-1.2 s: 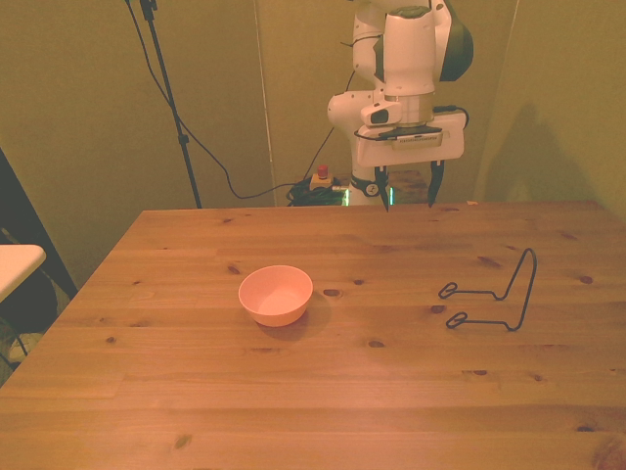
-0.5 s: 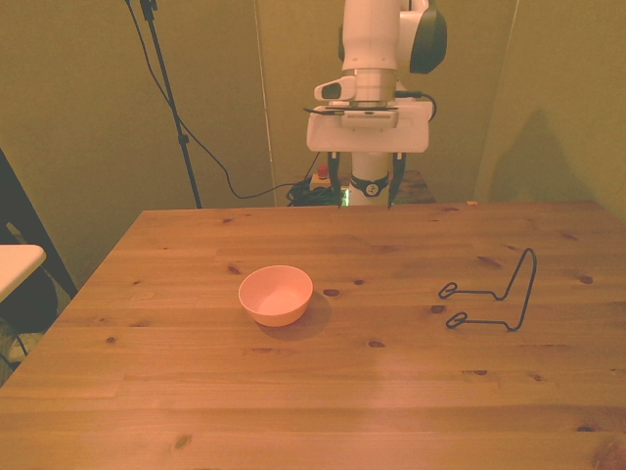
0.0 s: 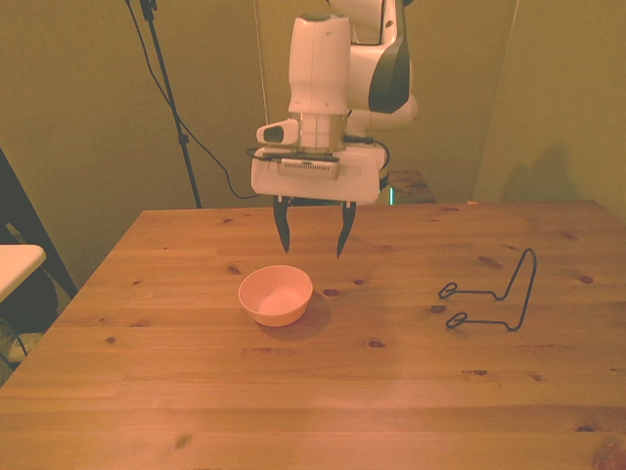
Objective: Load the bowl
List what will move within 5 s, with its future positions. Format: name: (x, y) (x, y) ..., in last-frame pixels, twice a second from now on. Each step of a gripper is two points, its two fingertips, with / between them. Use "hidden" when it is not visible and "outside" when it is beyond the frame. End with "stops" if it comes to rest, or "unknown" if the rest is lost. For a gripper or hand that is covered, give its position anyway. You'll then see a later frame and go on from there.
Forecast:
pink plastic bowl: (276, 296) (276, 296) (277, 296) (281, 295) (294, 293) (339, 279) (432, 241) (467, 239) (489, 243) (491, 257) (493, 271)
robot gripper: (287, 253)/(337, 258) (288, 295)/(337, 300) (295, 307)/(336, 313) (305, 305)/(330, 312) (318, 299)/(330, 307) (364, 270)/(374, 283) (461, 226)/(472, 235) (489, 218)/(503, 223) (506, 218)/(522, 220) (503, 231)/(520, 233) (502, 244)/(520, 245)

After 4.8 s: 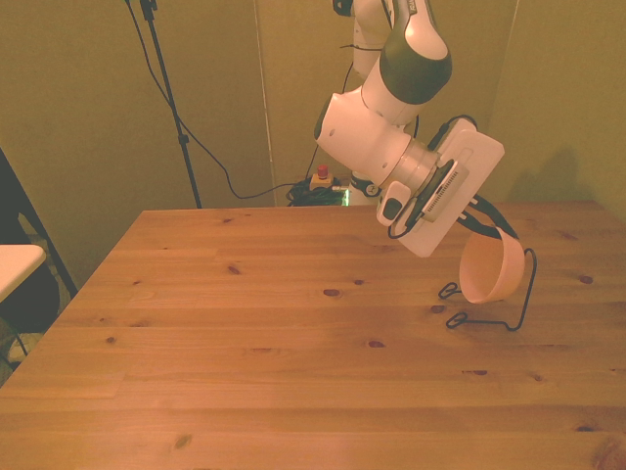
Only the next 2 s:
pink plastic bowl: (492, 265) (494, 280) stops
robot gripper: (501, 239)/(519, 240) (503, 253)/(521, 254) (505, 259)/(522, 260) (475, 236)/(500, 219) (452, 217)/(482, 186)

